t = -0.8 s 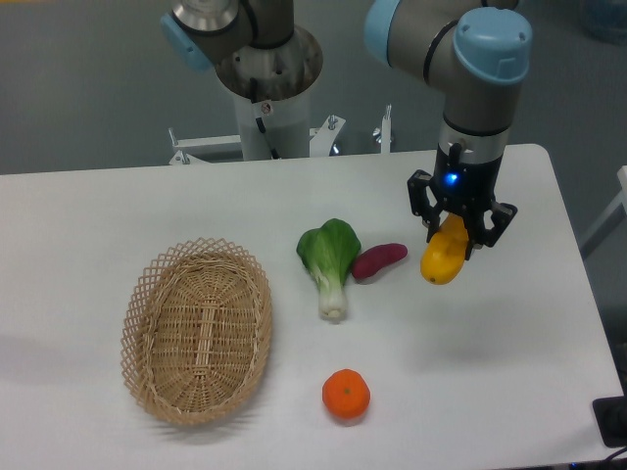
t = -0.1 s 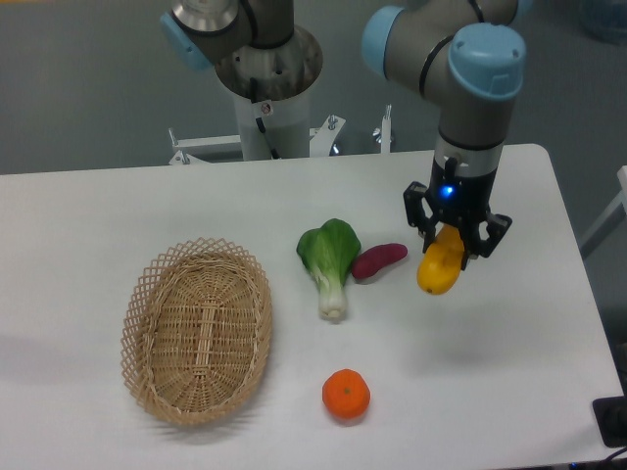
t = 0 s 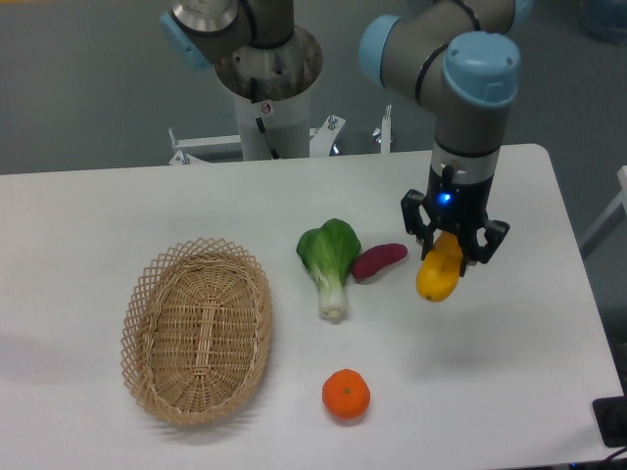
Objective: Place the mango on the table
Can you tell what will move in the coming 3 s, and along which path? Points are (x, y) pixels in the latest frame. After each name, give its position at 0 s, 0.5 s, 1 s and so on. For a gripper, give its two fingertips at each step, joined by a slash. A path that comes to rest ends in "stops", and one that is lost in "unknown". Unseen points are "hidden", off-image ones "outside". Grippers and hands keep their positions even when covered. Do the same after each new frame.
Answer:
yellow mango: (439, 267) (429, 303) (408, 312) (399, 317) stops
gripper: (456, 270)/(434, 260) (445, 304)/(423, 296) (425, 319)/(406, 310) (412, 318)/(391, 307) (439, 324)/(391, 301) (476, 325)/(419, 303) (494, 297)/(438, 269)

